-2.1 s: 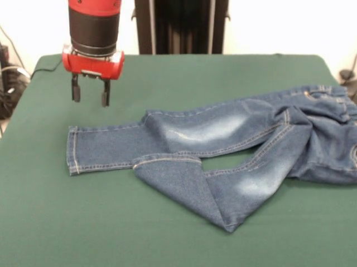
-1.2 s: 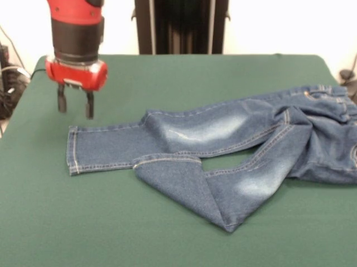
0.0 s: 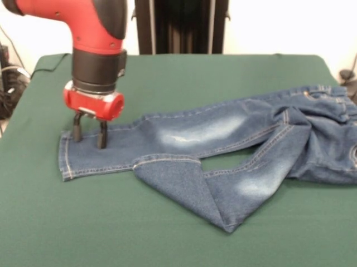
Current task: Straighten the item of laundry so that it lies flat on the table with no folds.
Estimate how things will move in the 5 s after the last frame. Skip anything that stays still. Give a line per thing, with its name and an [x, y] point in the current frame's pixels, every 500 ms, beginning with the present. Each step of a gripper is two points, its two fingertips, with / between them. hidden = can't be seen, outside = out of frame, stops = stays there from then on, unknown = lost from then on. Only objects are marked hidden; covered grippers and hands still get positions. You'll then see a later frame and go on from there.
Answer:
blue denim jeans: [228, 147] [213, 149] [205, 150] [200, 151] [196, 152] stops
red robot gripper with black fingers: [78, 141]/[102, 148] [44, 149]/[65, 156] [31, 152]/[53, 160] [23, 155]/[45, 163] [14, 157]/[33, 166] [17, 151]/[38, 160] [33, 114]/[59, 124] [62, 101]/[89, 112] [101, 107]/[127, 118] [124, 115]/[149, 127] [132, 132]/[157, 142]

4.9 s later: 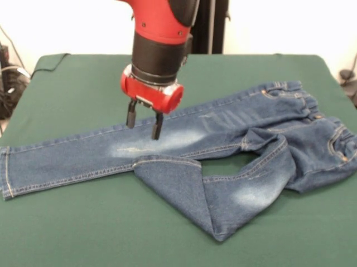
red robot gripper with black fingers: [130, 128]/[155, 139] [139, 147]/[163, 156] [139, 149]/[163, 156] [150, 132]/[175, 144] [154, 122]/[181, 133] [158, 126]/[185, 138] [163, 151]/[190, 164] [189, 172]/[216, 185] [207, 179]/[237, 191] [174, 179]/[200, 193] [155, 177]/[180, 192]

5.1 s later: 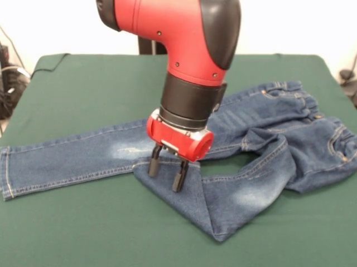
red robot gripper with black fingers: [152, 176]/[176, 191] [154, 175]/[178, 189] [167, 166]/[193, 181] [168, 170]/[195, 185] [159, 184]/[185, 198] [147, 199]/[171, 212] [163, 181]/[187, 195] [182, 154]/[206, 170] [187, 139]/[212, 155] [173, 145]/[195, 162] [167, 154]/[188, 170]

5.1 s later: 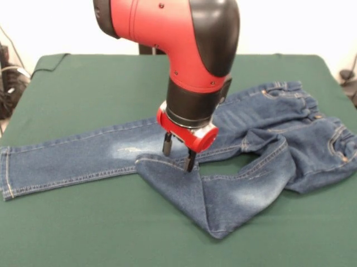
red robot gripper with black fingers: [166, 155]/[187, 171] [167, 148]/[188, 164] [130, 135]/[152, 151] [87, 139]/[107, 153] [95, 146]/[119, 156] [123, 148]/[151, 155] [132, 142]/[161, 147] [127, 123]/[159, 128] [127, 120]/[160, 125] [127, 119]/[160, 124] [123, 114]/[155, 120]

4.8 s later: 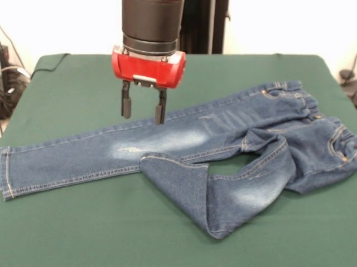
blue denim jeans: [196, 152] [196, 152] [196, 152] [196, 152] [196, 152] [196, 152] [195, 153] [193, 155] [192, 156] [189, 157] [186, 158]
red robot gripper with black fingers: [127, 118]/[159, 124] [117, 107]/[149, 115] [104, 105]/[133, 114] [94, 103]/[121, 113] [117, 126]/[146, 134] [163, 150]/[192, 160] [170, 196]/[198, 211] [151, 218]/[178, 235] [134, 219]/[161, 237] [80, 202]/[104, 220] [54, 177]/[78, 194]

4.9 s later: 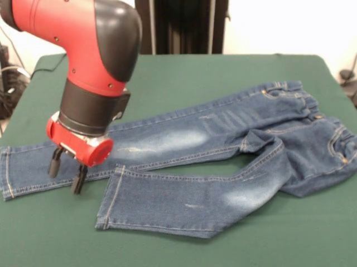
blue denim jeans: [186, 158] [186, 158] [186, 158] [186, 158] [186, 158] [186, 158] [184, 158] [180, 159] [177, 161] [169, 165] [164, 166]
red robot gripper with black fingers: [52, 177]/[76, 194] [73, 178]/[98, 194] [102, 186]/[125, 200] [112, 187]/[134, 200] [113, 187]/[136, 201] [110, 188]/[133, 203] [101, 190]/[126, 204] [83, 190]/[109, 205] [70, 199]/[97, 214] [37, 227]/[67, 242] [15, 239]/[46, 253]

